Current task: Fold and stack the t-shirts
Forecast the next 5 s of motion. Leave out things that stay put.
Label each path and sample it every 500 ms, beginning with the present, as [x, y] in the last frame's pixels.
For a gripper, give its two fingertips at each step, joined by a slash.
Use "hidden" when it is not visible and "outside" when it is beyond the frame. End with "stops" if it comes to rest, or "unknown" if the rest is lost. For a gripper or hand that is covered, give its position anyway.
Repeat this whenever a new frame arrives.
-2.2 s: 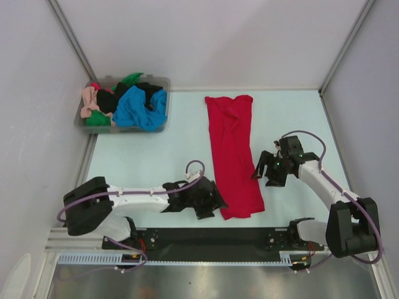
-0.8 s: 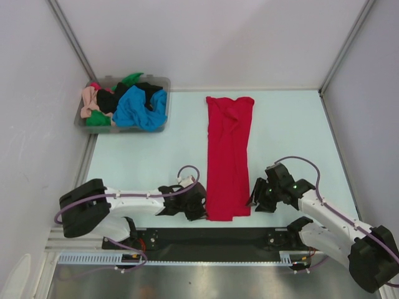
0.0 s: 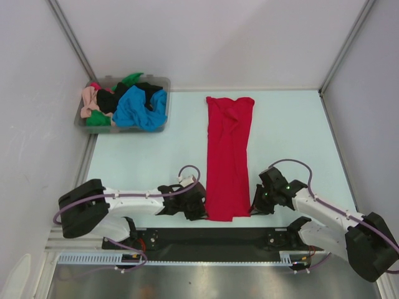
robot's left gripper: [205, 216]/[208, 215] [207, 218]/[207, 218] [199, 178]/[214, 173] [208, 109]/[220, 105] [211, 109]/[221, 103] [208, 109]/[216, 102] [210, 104]/[212, 103] [203, 100]/[212, 91] [185, 109]/[198, 103] [186, 193]/[199, 187] [193, 214]/[205, 208]
robot's right gripper: [249, 213]/[250, 213] [250, 218]/[250, 218] [235, 178]/[251, 182] [250, 105]/[261, 110] [252, 103]/[260, 109] [247, 102]/[252, 106] [240, 101]/[241, 101] [237, 93]/[249, 99] [244, 104]/[259, 109] [241, 176]/[257, 183] [249, 205]/[257, 210]

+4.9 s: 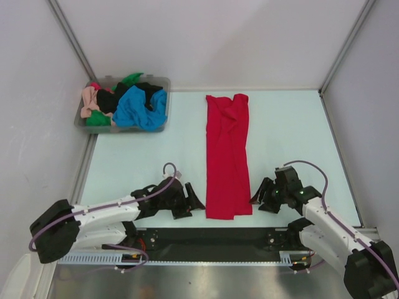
red t-shirt: [228, 156] [228, 156] [228, 156] [227, 151] [227, 140] [227, 136] [227, 133] stops
robot's left gripper: [191, 213]/[204, 207] [204, 211]/[212, 208] [206, 216]/[209, 215] [208, 211]/[208, 211] [209, 161]/[209, 161] [210, 147]/[210, 147] [210, 137]/[210, 137] [201, 135]/[215, 134] [194, 148]/[211, 146] [199, 172]/[210, 169] [206, 167]/[213, 165]
robot's right gripper: [250, 202]/[259, 208] [248, 207]/[253, 211] [250, 210]/[252, 211] [250, 208]/[250, 208] [248, 162]/[248, 162] [240, 145]/[240, 145] [242, 138]/[242, 138] [239, 133]/[248, 138] [236, 144]/[252, 148] [244, 165]/[253, 167] [244, 165]/[249, 166]

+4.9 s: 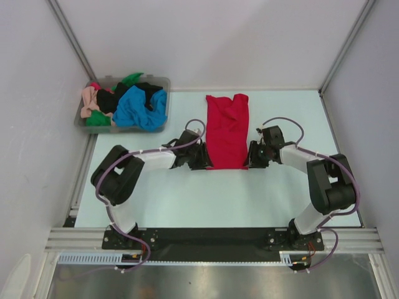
red t-shirt: [227, 132] [227, 132] [226, 142] [223, 157] [221, 152] [220, 148] stops
robot's left gripper: [206, 167]/[213, 166] [208, 166]/[208, 166] [203, 171]/[203, 171] [201, 186]/[201, 186] [200, 161]/[200, 161] [205, 135]/[205, 135] [205, 130]/[205, 130] [192, 114]/[207, 111] [183, 147]/[197, 145] [207, 152]/[212, 151] [206, 159]/[212, 158]
robot's right gripper: [244, 165]/[249, 166] [250, 164]/[250, 164] [248, 173]/[248, 173] [246, 189]/[246, 189] [248, 166]/[248, 166] [249, 141]/[249, 141] [248, 136]/[248, 136] [238, 119]/[255, 124] [213, 132]/[225, 135] [216, 130]/[220, 132] [222, 118]/[231, 121]

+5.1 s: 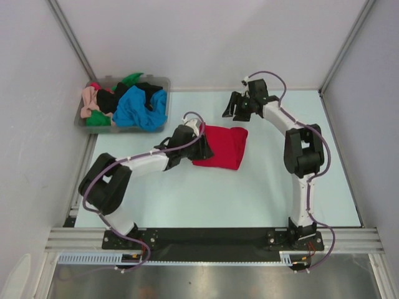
red t-shirt: [220, 146] [220, 146] [220, 146] [220, 146] [220, 147] [220, 147] [220, 147] [220, 147] [220, 147] [221, 145] [242, 131]
robot's left gripper: [205, 154]/[214, 154] [224, 153]/[235, 155] [225, 161]/[234, 164] [229, 166]/[233, 167] [231, 165]/[232, 166] [200, 135]/[220, 137] [163, 149]/[178, 142] [163, 152]/[178, 145] [163, 154]/[178, 148] [162, 155]/[178, 149] [160, 142]/[176, 138]
robot's right gripper: [223, 116]/[233, 119] [237, 136]/[245, 140] [236, 138]/[241, 141] [239, 137]/[239, 137] [242, 136]/[242, 136] [236, 123]/[254, 128] [216, 146]/[236, 150] [229, 143]/[245, 149] [230, 145]/[245, 151] [237, 146]/[237, 146] [259, 129]/[259, 129]

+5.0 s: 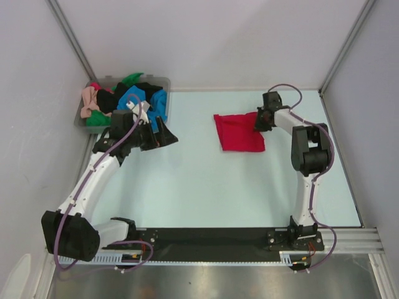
red t-shirt: [240, 133] [277, 114] [296, 106] [305, 106] stops
robot's left gripper: [160, 144]/[177, 140] [154, 126]/[172, 121] [154, 115]/[172, 108] [155, 113]/[173, 107] [151, 110]/[170, 105] [138, 126]/[159, 123] [132, 139]/[151, 129] [105, 180]/[114, 160] [101, 176]/[109, 156] [103, 180]/[113, 160] [105, 185]/[116, 165]
robot's right gripper: [256, 131]/[256, 131] [299, 109]/[299, 109] [309, 108]/[309, 108] [323, 104]/[328, 104] [313, 88]/[335, 86] [281, 120]/[301, 125] [268, 109]/[288, 113] [225, 125]/[244, 124] [226, 107]/[245, 107] [226, 97]/[245, 98] [299, 136]/[318, 149]

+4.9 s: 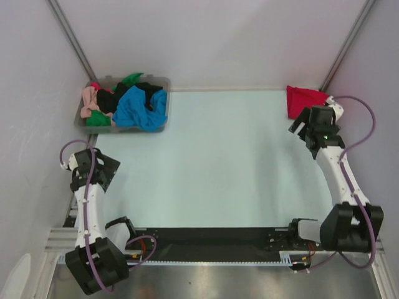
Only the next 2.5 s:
robot's left gripper: [106, 187]/[116, 167] [106, 177]/[118, 159] [116, 123]/[136, 113] [120, 115]/[140, 108] [126, 113]/[144, 103] [127, 112]/[145, 102]
robot's right gripper: [295, 128]/[315, 139] [291, 130]/[310, 141] [290, 86]/[311, 92] [284, 94]/[302, 102] [283, 101]/[300, 109] [283, 104]/[300, 112]

